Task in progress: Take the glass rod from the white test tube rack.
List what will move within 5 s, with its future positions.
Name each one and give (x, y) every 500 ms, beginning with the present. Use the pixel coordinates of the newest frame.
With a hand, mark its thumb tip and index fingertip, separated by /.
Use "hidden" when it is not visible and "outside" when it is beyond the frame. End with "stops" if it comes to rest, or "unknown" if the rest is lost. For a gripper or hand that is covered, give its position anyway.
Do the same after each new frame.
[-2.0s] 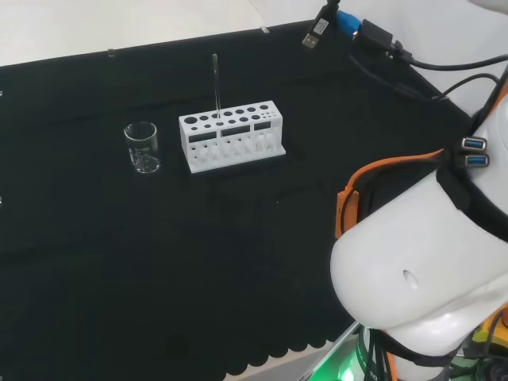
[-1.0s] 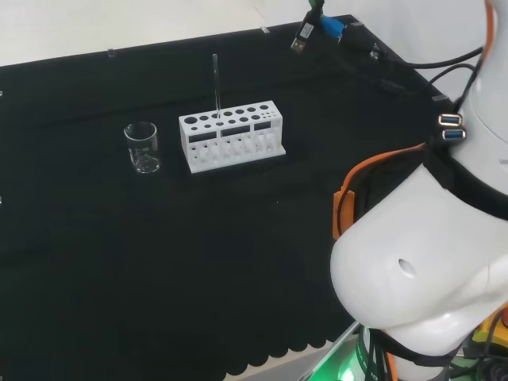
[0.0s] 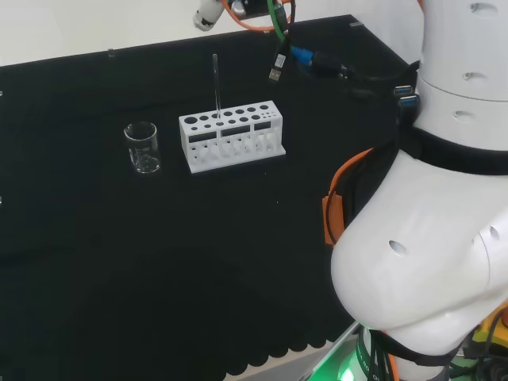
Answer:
clear glass rod: (217, 100) (217, 100) (217, 100) (217, 100) (217, 100) (217, 100) (216, 100) (217, 100) (214, 85) (212, 71) (210, 56)
robot hand with white fingers: (236, 13)/(202, 25) (233, 25)/(202, 39) (230, 40)/(203, 54) (229, 46)/(205, 59) (229, 59)/(212, 68) (224, 64)/(211, 71) (217, 67)/(208, 72) (221, 69)/(214, 71) (217, 48)/(208, 50) (214, 33)/(205, 34) (211, 19)/(203, 18)

